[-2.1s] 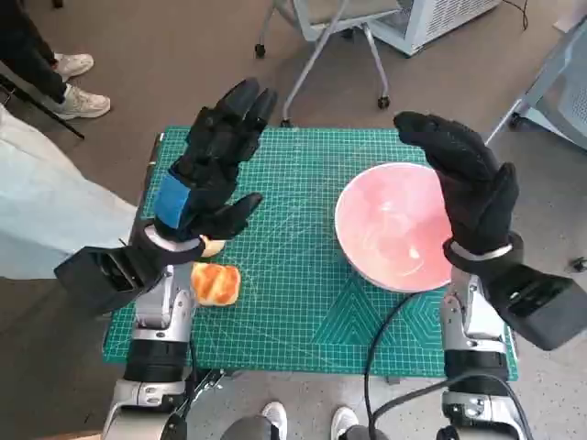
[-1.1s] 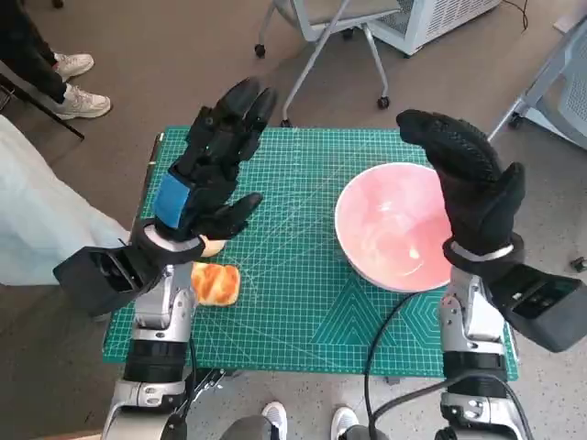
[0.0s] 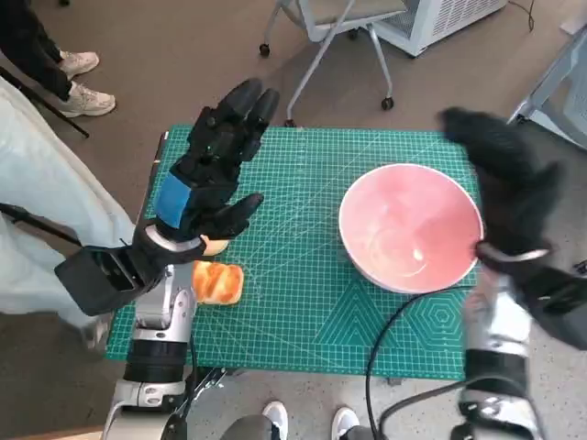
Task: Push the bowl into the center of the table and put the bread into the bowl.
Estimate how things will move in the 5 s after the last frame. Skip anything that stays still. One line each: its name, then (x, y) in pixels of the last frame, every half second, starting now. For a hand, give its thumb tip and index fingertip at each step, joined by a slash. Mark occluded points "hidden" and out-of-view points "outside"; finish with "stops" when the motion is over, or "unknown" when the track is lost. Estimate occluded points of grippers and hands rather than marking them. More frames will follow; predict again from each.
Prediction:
pink bowl: (405, 227) (405, 227) (405, 227) (405, 227) (383, 221) (355, 219) (336, 220) (326, 221) stops
hand on the left: (260, 197)/(274, 93) (257, 196)/(269, 93) (254, 196)/(265, 94) (250, 195)/(261, 93) (235, 196)/(244, 92) (216, 200)/(222, 97) (205, 203)/(207, 100) (201, 204)/(200, 101) (205, 202)/(204, 101) (219, 196)/(221, 93) (239, 188)/(248, 78)
hand on the right: (556, 165)/(445, 115) (585, 162)/(555, 119) (585, 176)/(571, 146) (565, 183)/(529, 163) (515, 172)/(473, 160) (482, 162)/(438, 151) (463, 156)/(418, 146) (454, 151)/(409, 141) (464, 130)/(416, 117) (480, 113)/(420, 91) (487, 131)/(406, 98)

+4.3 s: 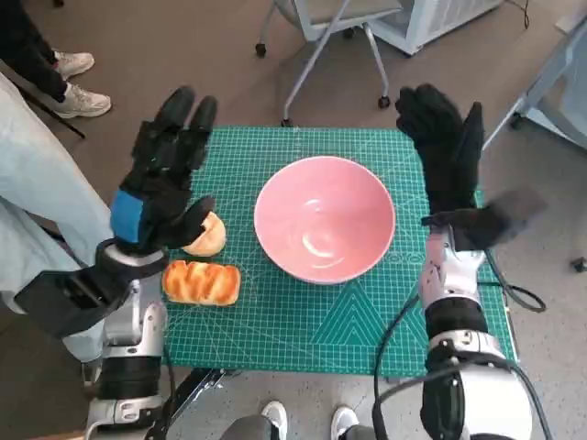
hand on the left: (211, 199)/(210, 99) (231, 191)/(237, 84) (250, 183)/(264, 69) (250, 191)/(269, 74) (220, 222)/(243, 110) (190, 254)/(216, 146) (175, 292)/(222, 203) (172, 317)/(228, 241) (179, 329)/(236, 258) (184, 327)/(235, 259) (189, 323)/(239, 258)
hand on the right: (477, 105)/(426, 88) (484, 124)/(411, 95) (492, 142)/(397, 103) (495, 153)/(388, 107) (490, 153)/(386, 107) (486, 153)/(384, 106) (483, 148)/(382, 107) (482, 144)/(381, 106) (482, 143)/(380, 106) (485, 144)/(382, 106) (489, 144)/(382, 105)

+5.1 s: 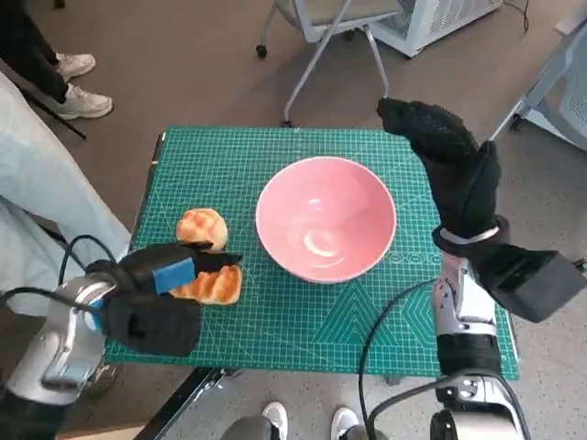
long ridged bread: (204, 283) (204, 285) (204, 286) (205, 287) (205, 289) (200, 274) (216, 226) (268, 200) (321, 211) (327, 219) (332, 232)
round bread bun: (202, 231) (204, 228) (206, 225) (212, 219) (230, 199) (232, 201) hidden hidden hidden hidden hidden
hand on the left: (190, 323)/(240, 258) (192, 318)/(240, 263) (194, 314)/(240, 268) (195, 310)/(240, 273) (195, 310)/(238, 277) (186, 295)/(235, 259) (201, 251)/(252, 206) (248, 223)/(305, 180) (300, 228)/(359, 195) (309, 237)/(365, 206) (308, 240)/(367, 190)
hand on the right: (490, 144)/(382, 105) (492, 144)/(383, 106) (494, 144)/(383, 106) (497, 143)/(384, 105) (501, 139)/(389, 100) (493, 148)/(385, 109) (491, 149)/(383, 112) (495, 148)/(387, 113) (503, 151)/(394, 116) (510, 155)/(400, 119) (512, 157)/(402, 119)

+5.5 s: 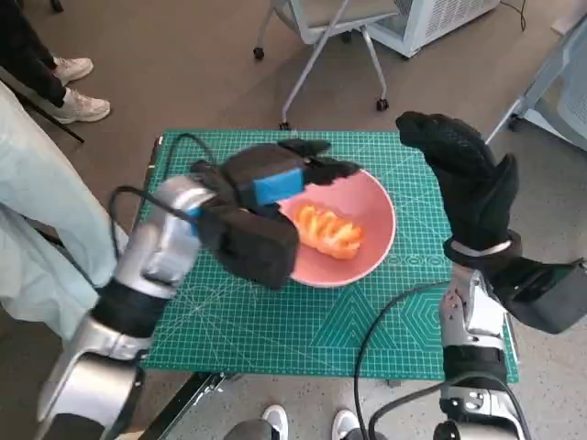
round bread bun: hidden (231, 203) (231, 203) (231, 203) (231, 203) (231, 203) hidden hidden (220, 219) hidden (234, 138)
hand on the left: (293, 229)/(358, 168) (240, 193)/(297, 115) (216, 195)/(263, 108) (221, 203)/(257, 122) (226, 212)/(253, 138) (229, 222)/(259, 162) (225, 233)/(258, 187) (221, 236)/(252, 197) (213, 231)/(242, 194) (209, 204)/(242, 167) (214, 173)/(257, 135)
hand on the right: (510, 157)/(401, 120) (511, 157)/(403, 119) (509, 157)/(401, 120) (508, 156)/(400, 121) (508, 156)/(400, 121) (511, 158)/(403, 122) (514, 163)/(407, 125) (520, 165)/(411, 126) (518, 163)/(409, 125) stops

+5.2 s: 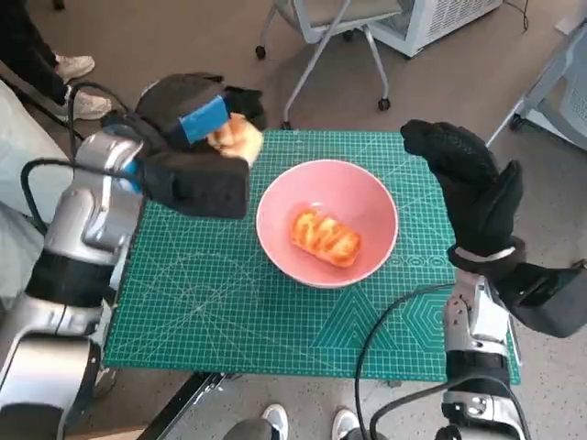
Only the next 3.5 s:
round bread bun: (234, 138) (291, 173) (316, 196) (316, 200) (326, 202) (342, 209) stops
hand on the left: (216, 163)/(262, 124) (270, 187)/(323, 156) (297, 211)/(350, 181) (303, 227)/(352, 185) (300, 230)/(347, 168) (300, 215)/(334, 123) (292, 189)/(309, 84) (279, 180)/(295, 71)
hand on the right: (515, 164)/(406, 127) (516, 163)/(408, 126) (519, 162)/(409, 124) (524, 161)/(412, 123) (528, 160)/(417, 120) (532, 152)/(419, 112) (536, 138)/(417, 96) (542, 125)/(415, 81)

